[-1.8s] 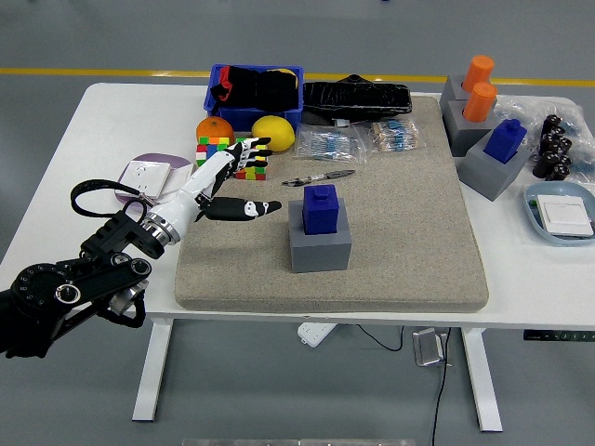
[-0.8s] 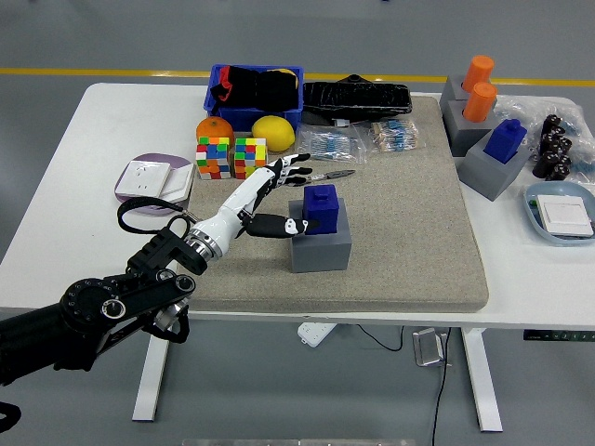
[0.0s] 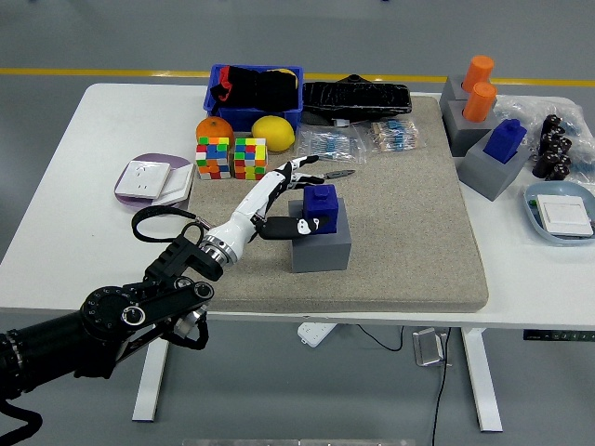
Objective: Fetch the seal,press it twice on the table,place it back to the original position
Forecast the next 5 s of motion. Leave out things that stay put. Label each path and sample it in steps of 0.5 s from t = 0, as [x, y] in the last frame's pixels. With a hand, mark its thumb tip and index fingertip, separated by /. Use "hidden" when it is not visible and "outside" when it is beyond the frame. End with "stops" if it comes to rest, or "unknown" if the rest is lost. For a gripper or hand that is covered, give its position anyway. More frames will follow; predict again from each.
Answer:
blue square seal: [321, 211] [322, 212] [324, 212] [287, 175] [253, 165] [234, 197] [238, 192] [268, 178] [309, 190] [321, 207] [324, 213]
black and white robot hand: [329, 220]/[318, 158] [330, 224]/[320, 162] [334, 219]/[323, 162] [298, 181]/[280, 125] [265, 169]/[242, 116] [245, 201]/[224, 154] [249, 196]/[229, 149] [278, 184]/[261, 131] [318, 199]/[307, 140] [331, 214]/[320, 157] [334, 219]/[324, 164]

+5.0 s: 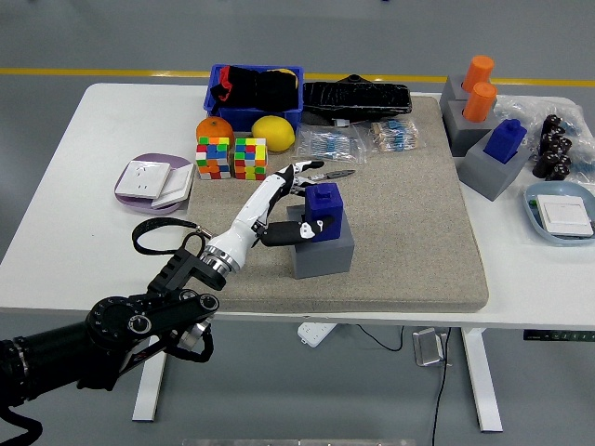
black and white robot hand: [334, 219]/[324, 164] [331, 219]/[322, 164] [329, 224]/[321, 167] [331, 233]/[322, 169] [319, 199]/[304, 137] [293, 159]/[269, 102] [231, 145]/[197, 91] [187, 141]/[152, 91] [173, 132]/[136, 83] [168, 123]/[132, 73] [167, 120]/[132, 70]

